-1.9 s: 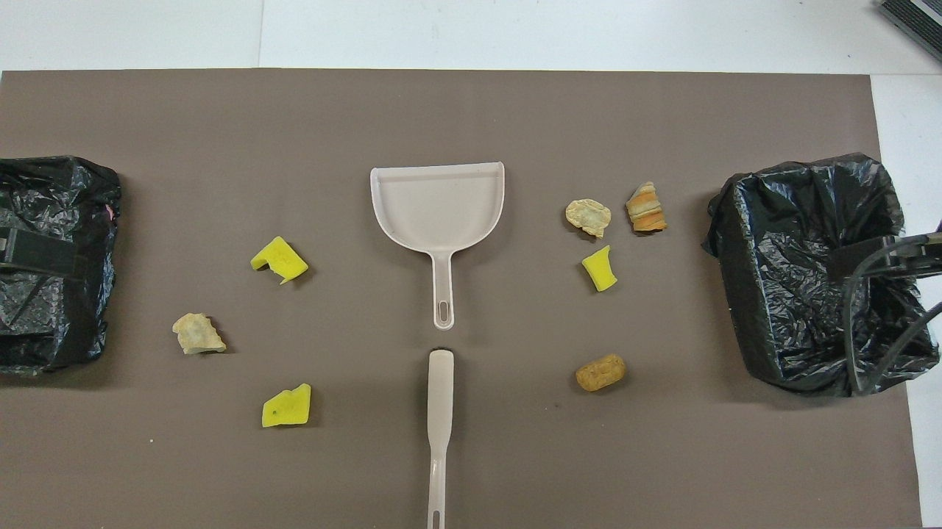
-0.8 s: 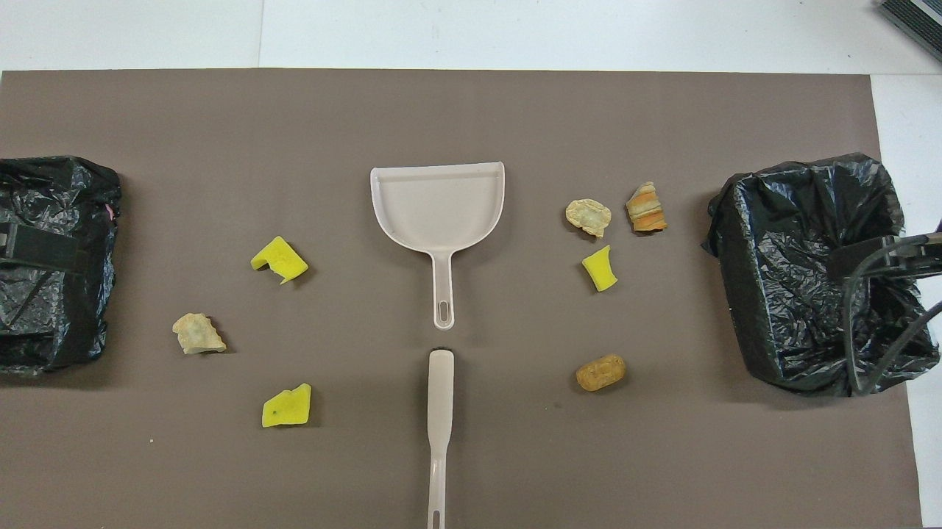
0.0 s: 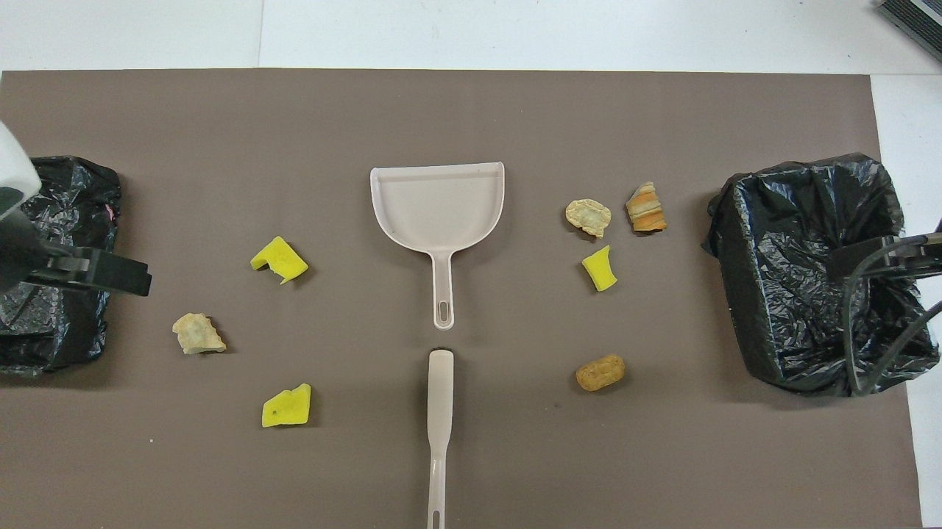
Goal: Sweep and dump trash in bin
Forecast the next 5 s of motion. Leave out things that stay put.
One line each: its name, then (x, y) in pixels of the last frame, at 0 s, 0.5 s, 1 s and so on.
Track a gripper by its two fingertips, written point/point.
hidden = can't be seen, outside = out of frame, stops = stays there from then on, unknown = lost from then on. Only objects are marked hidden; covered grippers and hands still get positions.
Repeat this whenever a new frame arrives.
beige hand brush: (439, 439) (439, 439) (439, 439) (439, 439) (439, 439) (439, 439) (424, 440) (387, 440) (297, 432) (233, 416) (168, 403)
robot's left gripper: (147, 286)/(58, 276) (287, 357)/(208, 346) (382, 412)/(313, 400) (442, 465)/(380, 454) (461, 478)/(404, 467) (461, 481)/(411, 471) (445, 484)/(429, 482) (393, 492)/(375, 494) (301, 455)/(283, 463) (204, 419)/(187, 431) (210, 395)/(195, 406)
robot's right gripper: (916, 266)/(834, 270) (916, 266)/(834, 270) (916, 266)/(834, 270) (916, 266)/(834, 270) (916, 266)/(834, 270) (916, 266)/(834, 270) (916, 266)/(834, 270) (916, 266)/(834, 270) (916, 267)/(834, 270) (910, 267)/(829, 270) (842, 241)/(764, 252)

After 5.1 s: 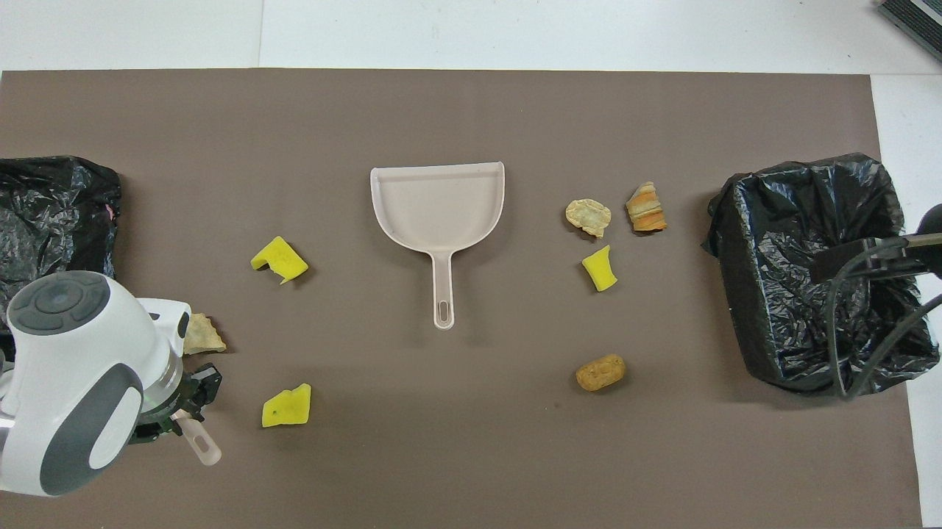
beige dustpan: (439, 226) (439, 226) (439, 226) (439, 226) (439, 226) (440, 226) (445, 220) (464, 216) (504, 235) (503, 264) (501, 291)
beige hand brush: (155, 400) (212, 342) (220, 366) (268, 457) (281, 434) (257, 370) (240, 325) (239, 317) (244, 302) (261, 303) (309, 316)
yellow sponge piece: (280, 260) (280, 260) (280, 260) (280, 260) (280, 260) (280, 260) (280, 260) (287, 259) (314, 256) (338, 262) (393, 274)
yellow-green sponge piece: (287, 407) (287, 407) (287, 407) (287, 407) hidden hidden hidden hidden (277, 303) (284, 305) (323, 319)
pale bread piece: (199, 334) (233, 298) hidden (230, 298) (230, 298) (230, 298) hidden (244, 270) (267, 257) (294, 255) (348, 265)
robot's left gripper: (217, 389)/(201, 400) (248, 355)/(232, 365) (271, 423)/(254, 433) (309, 476)/(295, 490) (330, 447)/(319, 461) (305, 375)/(296, 390) (283, 334)/(273, 348) (264, 332)/(250, 343) (263, 332)/(247, 338) (267, 338)/(251, 339) (316, 350)/(301, 349)
robot's right gripper: (812, 235)/(736, 248) (672, 229)/(603, 239) (554, 242)/(490, 248) (486, 267)/(428, 269) (467, 274)/(424, 276) (466, 291)/(438, 294) (467, 286)/(449, 288) (565, 262)/(546, 273) (593, 274)/(583, 292) stops

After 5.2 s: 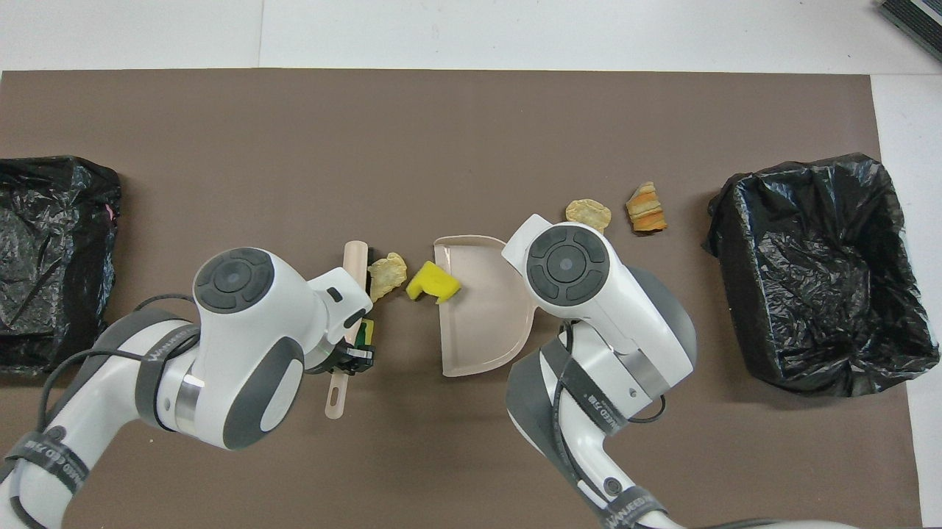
beige dustpan: (500, 304) (500, 304) (500, 304) (501, 303) (502, 301) (504, 299) (505, 297) (529, 280) (584, 253) (652, 225) (791, 219)
beige hand brush: (347, 328) (389, 328) (457, 317) (472, 290) (471, 256) (483, 216) (492, 201) (430, 260) (399, 342) (380, 423) (380, 462)
yellow sponge piece: (433, 282) (463, 289) (506, 299) (510, 297) (507, 290) (504, 287) (502, 285) (530, 268) (584, 243) (651, 218) (788, 210)
yellow-green sponge piece: (358, 332) (405, 330) (482, 314) (499, 285) (495, 264) (493, 254) hidden (531, 228) (582, 203) (651, 175) (788, 164)
pale bread piece: (386, 275) (419, 271) (465, 266) hidden hidden hidden hidden (496, 237) (545, 213) (611, 185) (745, 176)
robot's left gripper: (352, 365)/(336, 364) (431, 377)/(415, 377) (488, 343)/(472, 346) (491, 321)/(476, 324) (499, 265)/(483, 270) (509, 239)/(494, 244) (514, 247)/(499, 253) (438, 309)/(422, 314) (398, 435)/(381, 438) (387, 500)/(370, 501) (386, 503)/(369, 504)
robot's right gripper: (579, 279)/(581, 298) (580, 278)/(582, 298) (581, 277)/(583, 296) (583, 275)/(585, 294) (585, 276)/(587, 294) (585, 275)/(587, 293) (589, 273)/(590, 292) (622, 254)/(624, 273) (701, 220)/(702, 239) (843, 194)/(844, 215) outside

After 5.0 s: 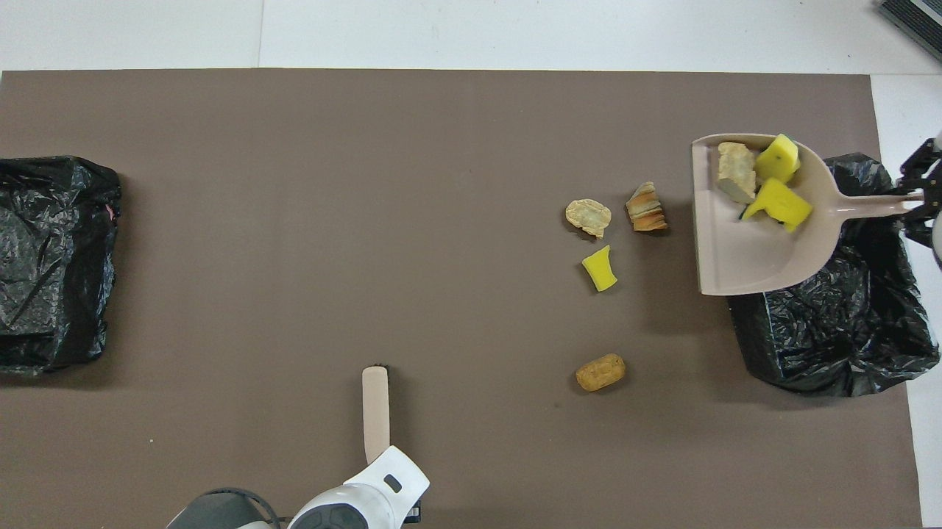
beige dustpan: (782, 213) (897, 279) (907, 292) (910, 283) (910, 275) (871, 266) (794, 242) (734, 204) (599, 190) (493, 188) (421, 189)
yellow sponge piece: (779, 204) (894, 269) (905, 281) (860, 293) (829, 298) (832, 291) hidden (832, 291) stops
yellow-green sponge piece: (779, 159) (884, 222) (883, 234) (839, 244) (811, 252) (817, 251) hidden (817, 251) stops
pale bread piece: (736, 170) (839, 239) (845, 251) (803, 257) (773, 262) (773, 262) hidden (773, 262) hidden (773, 262) (773, 262)
robot's left gripper: (386, 503)/(369, 504) (388, 503)/(365, 504) (400, 487)/(344, 488) (397, 377)/(336, 380) (306, 271)/(233, 274) (143, 260)/(55, 259) (101, 264)/(9, 263) (93, 265)/outside (76, 262)/outside (71, 262)/outside (58, 262)/outside
robot's right gripper: outside outside outside outside outside outside (909, 241)/(903, 265) (781, 270)/(764, 286) (635, 281)/(614, 290) (486, 270)/(466, 272) (402, 261)/(384, 260)

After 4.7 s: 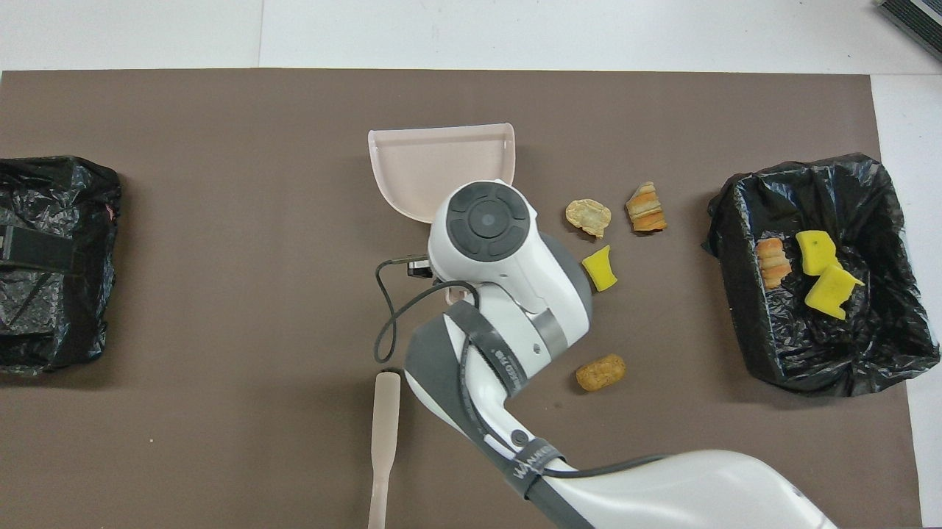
beige dustpan: (445, 191) (402, 189) (383, 191) stops
robot's left gripper: (59, 262)/outside (58, 262)/outside (52, 262)/outside (59, 256)/outside (150, 216)/(66, 213) (258, 221)/(184, 213) (358, 230)/(295, 227) (393, 228)/(336, 227) (406, 232)/(352, 231) (398, 234)/(362, 232) (382, 230)/(364, 228)
robot's right gripper: (432, 266)/(413, 266) (392, 260)/(369, 258) (452, 240)/(391, 242) (611, 180)/(545, 198) (712, 154)/(644, 175) (854, 142)/(773, 158) (893, 199)/(810, 202) (886, 233)/(805, 234) (890, 242)/(810, 239) stops

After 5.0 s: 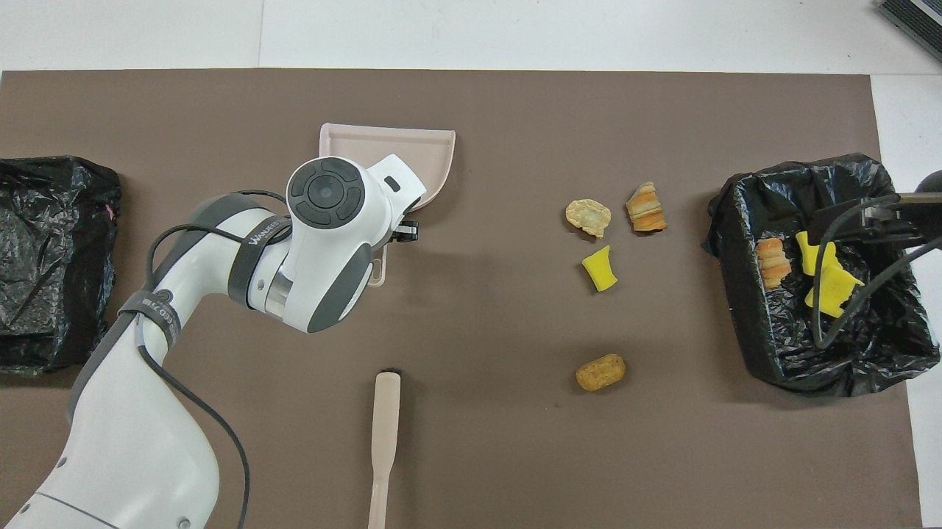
beige dustpan: (384, 188) (374, 187) (362, 213) (358, 234) (366, 242) (374, 245) (381, 252) (391, 262) (395, 267) stops
beige hand brush: (383, 458) (383, 458) (383, 458) (383, 458) (383, 458) (383, 458) (383, 458) (383, 458) (396, 461) (461, 451) (541, 423)
robot's left gripper: (383, 230)/(366, 229) (348, 240)/(330, 232) (302, 242)/(290, 226) (291, 263)/(285, 244) (306, 255)/(303, 236) (304, 256)/(303, 237) (311, 266)/(311, 248) (322, 270)/(322, 252) stops
robot's right gripper: (894, 237)/(814, 234) (826, 250)/(750, 255) (674, 300)/(610, 311) (558, 360)/(495, 366) (464, 412)/(402, 408) (419, 470)/(362, 463) (406, 491)/(357, 489) (403, 490)/(370, 488) (399, 492)/(384, 492) (465, 491)/(450, 488) (545, 448)/(531, 441)

